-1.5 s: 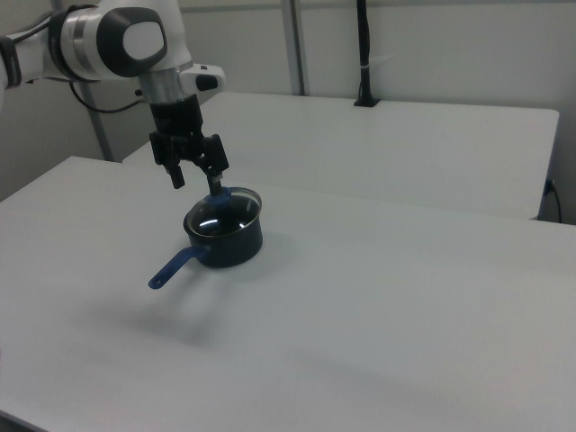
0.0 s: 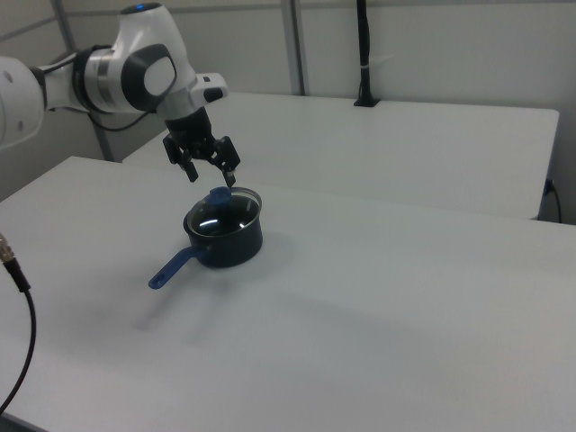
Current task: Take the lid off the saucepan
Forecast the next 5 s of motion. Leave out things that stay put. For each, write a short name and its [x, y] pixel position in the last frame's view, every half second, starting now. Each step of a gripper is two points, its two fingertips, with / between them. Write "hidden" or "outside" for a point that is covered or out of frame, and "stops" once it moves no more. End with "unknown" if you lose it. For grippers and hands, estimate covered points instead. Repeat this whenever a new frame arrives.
glass lid with blue knob: [224, 211] [224, 211] [224, 211] [224, 211] [224, 211] [224, 211] [231, 222] [244, 242] [250, 261] [238, 281] [227, 300]
robot gripper: [193, 181]/[231, 185] [196, 187]/[230, 192] [198, 191]/[230, 196] [200, 193]/[232, 197] [202, 194]/[233, 198] [204, 197]/[232, 201] [212, 210]/[238, 213] [226, 229]/[252, 232] [233, 244]/[260, 246] [220, 246]/[255, 245] [207, 249]/[249, 245]

